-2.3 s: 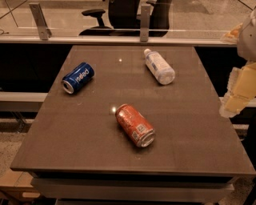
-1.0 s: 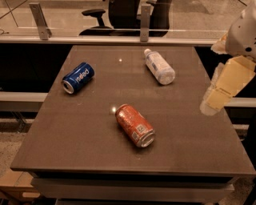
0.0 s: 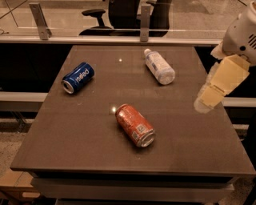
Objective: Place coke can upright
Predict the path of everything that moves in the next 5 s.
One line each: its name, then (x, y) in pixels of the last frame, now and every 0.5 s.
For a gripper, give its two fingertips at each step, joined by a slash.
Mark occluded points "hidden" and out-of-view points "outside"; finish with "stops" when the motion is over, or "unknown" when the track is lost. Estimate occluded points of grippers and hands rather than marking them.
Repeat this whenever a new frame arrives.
robot gripper: (200, 109)/(213, 54) (176, 110)/(199, 56) (152, 111)/(186, 58) (132, 112)/(173, 63) (122, 116)/(161, 70) (118, 121)/(157, 78) (110, 131)/(151, 90) (106, 136)/(148, 97) (105, 139)/(147, 102) (118, 133)/(142, 114) (124, 131)/(141, 118)

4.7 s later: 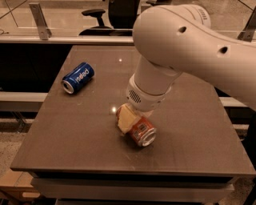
red coke can: (136, 125) (137, 123) (137, 122) (139, 118) (146, 103) (150, 88) (151, 77) (146, 73) (141, 72) (139, 74) (141, 78)
robot gripper: (122, 132)/(141, 119) (124, 130)/(141, 118) (124, 130)/(140, 117) (127, 126)/(142, 113) (133, 111)/(148, 98) (137, 95)/(151, 82) (138, 82)/(150, 70) (135, 78)/(145, 67) (131, 76)/(140, 65) (130, 79)/(139, 68) (133, 83)/(142, 72)

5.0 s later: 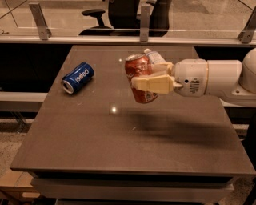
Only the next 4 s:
red coke can: (141, 78) (143, 83) (145, 87) (146, 92) (148, 95) (148, 95) (148, 96) (146, 90) (144, 77)
robot gripper: (133, 83)/(142, 72) (135, 88)/(144, 76) (138, 92)/(146, 80) (140, 96)/(148, 84) (141, 100)/(150, 88) (141, 100)/(150, 88) (141, 100)/(150, 88) (141, 106)/(153, 87) (143, 115)/(159, 83)

